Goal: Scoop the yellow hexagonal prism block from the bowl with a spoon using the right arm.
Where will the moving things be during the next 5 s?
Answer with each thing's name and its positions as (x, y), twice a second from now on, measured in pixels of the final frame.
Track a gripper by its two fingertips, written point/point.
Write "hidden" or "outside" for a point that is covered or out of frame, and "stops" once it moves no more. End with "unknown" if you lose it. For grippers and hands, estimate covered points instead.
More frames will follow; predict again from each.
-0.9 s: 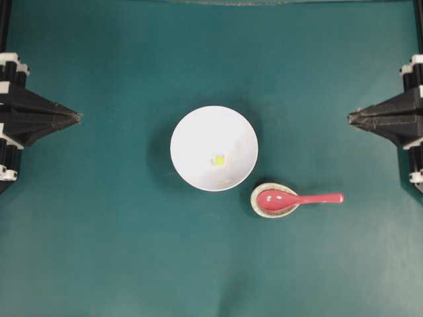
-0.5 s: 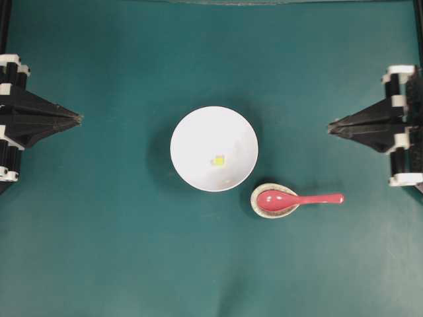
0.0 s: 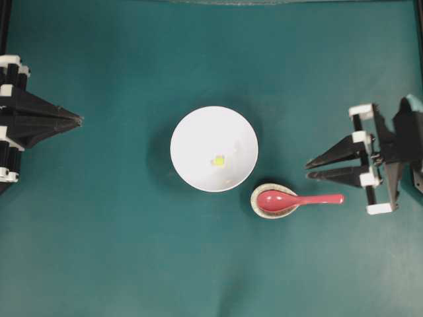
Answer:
red soup spoon: (296, 199) (296, 199) (296, 199) (296, 199) (296, 199) (294, 195) (288, 184) (267, 159) (254, 155) (246, 153) (246, 154)
robot's right gripper: (314, 185)/(309, 158) (313, 199)/(308, 162) (314, 214)/(310, 178) (314, 216)/(311, 181) (314, 214)/(312, 183) (313, 210)/(311, 188) (311, 197)/(309, 174) (288, 166)/(289, 142) (273, 160)/(275, 138) (260, 156)/(261, 134) (259, 157)/(261, 136)

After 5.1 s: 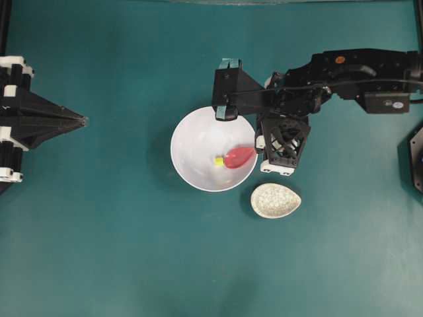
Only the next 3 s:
red soup spoon: (246, 155) (235, 153) (215, 144) (209, 141) (203, 137) (211, 107) (223, 92)
yellow hexagonal prism block: (219, 160) (209, 157) (187, 148) (185, 144) (181, 140) (188, 111) (205, 92)
robot's right gripper: (259, 158)/(261, 137) (248, 155)/(249, 134) (227, 148)/(229, 127) (221, 145)/(223, 123) (216, 141)/(219, 120) (232, 119)/(235, 94) (251, 106)/(255, 79)

